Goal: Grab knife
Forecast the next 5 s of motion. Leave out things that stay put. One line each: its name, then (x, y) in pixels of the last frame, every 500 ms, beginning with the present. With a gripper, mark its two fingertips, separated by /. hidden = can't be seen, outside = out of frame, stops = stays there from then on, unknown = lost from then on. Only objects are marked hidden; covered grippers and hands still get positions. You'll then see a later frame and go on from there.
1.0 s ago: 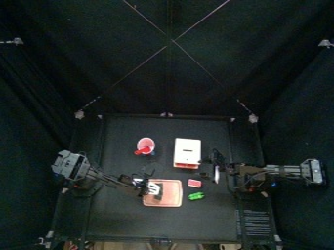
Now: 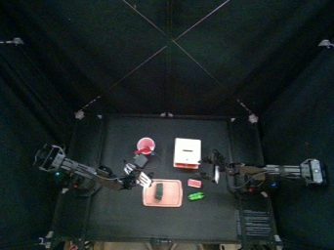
robot's left gripper: (147, 167)/(155, 175) (136, 154)/(146, 160) (132, 149)/(143, 153) (137, 154)/(146, 157) (129, 153)/(137, 154) (132, 154)/(139, 152) (134, 155)/(139, 149) (134, 156)/(140, 148) (137, 154)/(142, 149) stops

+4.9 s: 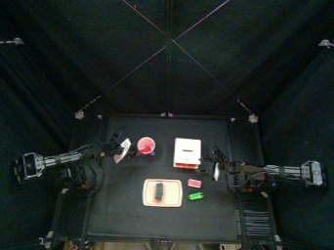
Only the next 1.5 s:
robot's left gripper: (138, 154)/(141, 150) (138, 152)/(140, 148) (131, 154)/(133, 151) (128, 152)/(130, 151)

